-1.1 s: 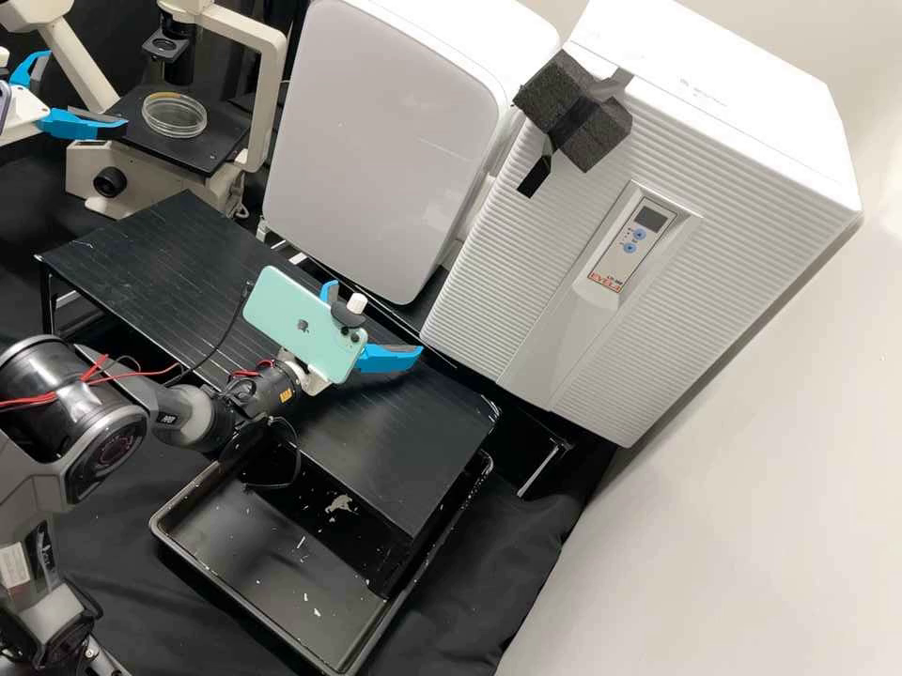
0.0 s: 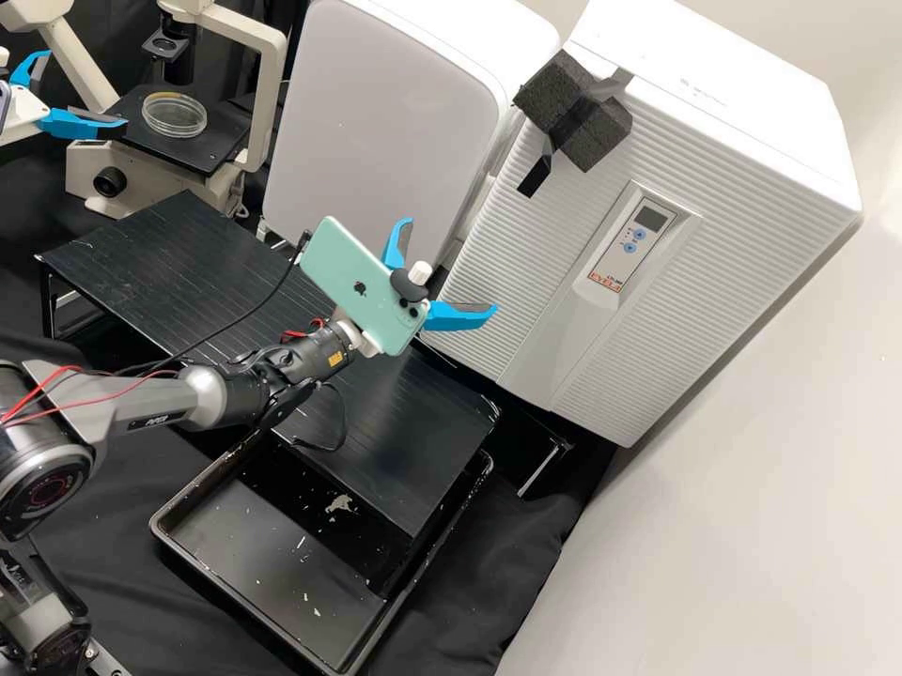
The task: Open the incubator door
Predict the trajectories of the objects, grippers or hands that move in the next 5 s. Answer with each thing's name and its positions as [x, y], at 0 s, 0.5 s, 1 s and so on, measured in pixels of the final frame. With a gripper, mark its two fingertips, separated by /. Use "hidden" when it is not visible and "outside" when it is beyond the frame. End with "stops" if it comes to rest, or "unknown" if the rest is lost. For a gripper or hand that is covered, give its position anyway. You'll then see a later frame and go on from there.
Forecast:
right gripper: [411, 218]/[498, 307] [454, 197]/[540, 291] [475, 189]/[560, 287] [486, 196]/[558, 280] [482, 194]/[540, 256] [485, 193]/[544, 255] [486, 196]/[540, 249] [486, 196]/[540, 246] [486, 196]/[540, 246] [482, 208]/[528, 251] [481, 235]/[521, 275]

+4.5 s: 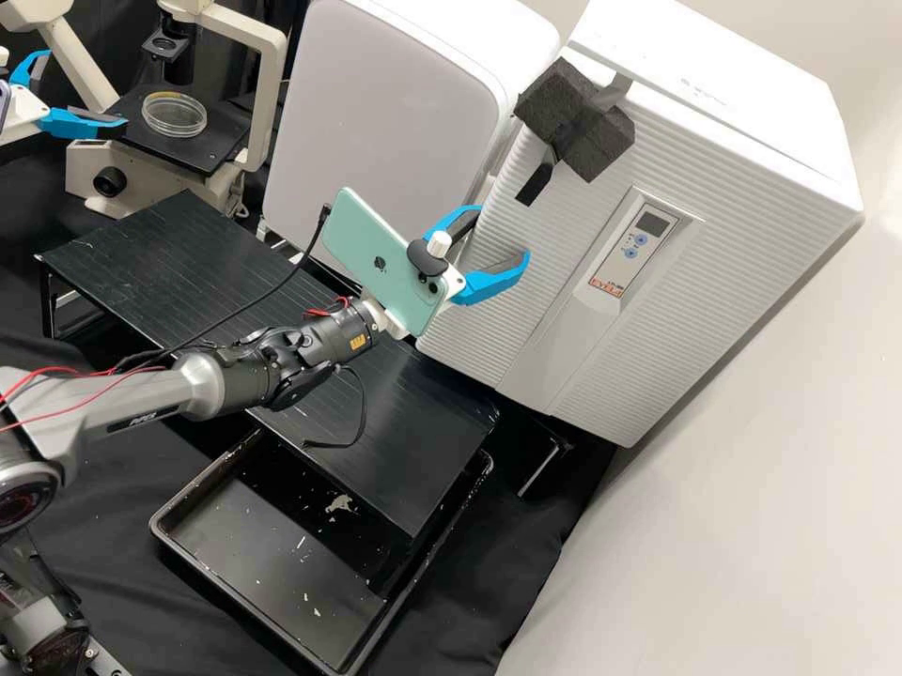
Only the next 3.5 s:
white ribbed incubator door: [623, 262] [623, 272] [623, 282] [629, 302] [640, 326] [650, 342] stops
right gripper: [482, 208]/[528, 251] [481, 235]/[521, 275] [481, 262]/[514, 299] [492, 304]/[529, 369] [504, 366]/[537, 465] [495, 377]/[515, 511] [421, 287]/[473, 414] [357, 210]/[445, 314]

